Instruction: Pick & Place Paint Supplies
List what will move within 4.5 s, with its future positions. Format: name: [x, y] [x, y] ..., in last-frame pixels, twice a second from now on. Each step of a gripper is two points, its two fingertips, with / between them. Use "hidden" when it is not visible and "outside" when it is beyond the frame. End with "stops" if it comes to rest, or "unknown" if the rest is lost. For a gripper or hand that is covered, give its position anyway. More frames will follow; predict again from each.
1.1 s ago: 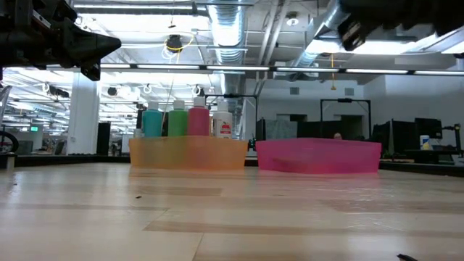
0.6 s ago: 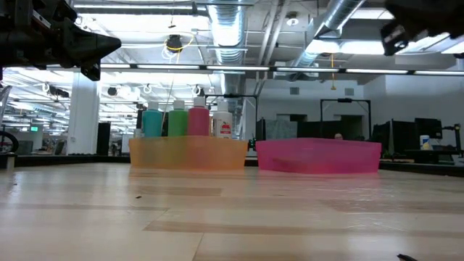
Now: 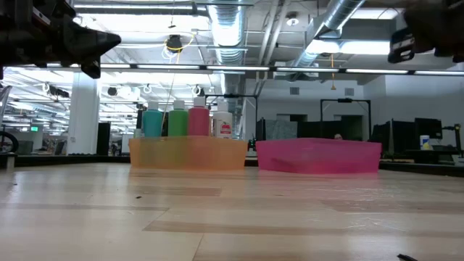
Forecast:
robot's right gripper: [406, 17]/[406, 17] [375, 57]/[375, 57] [366, 68]/[366, 68] stops

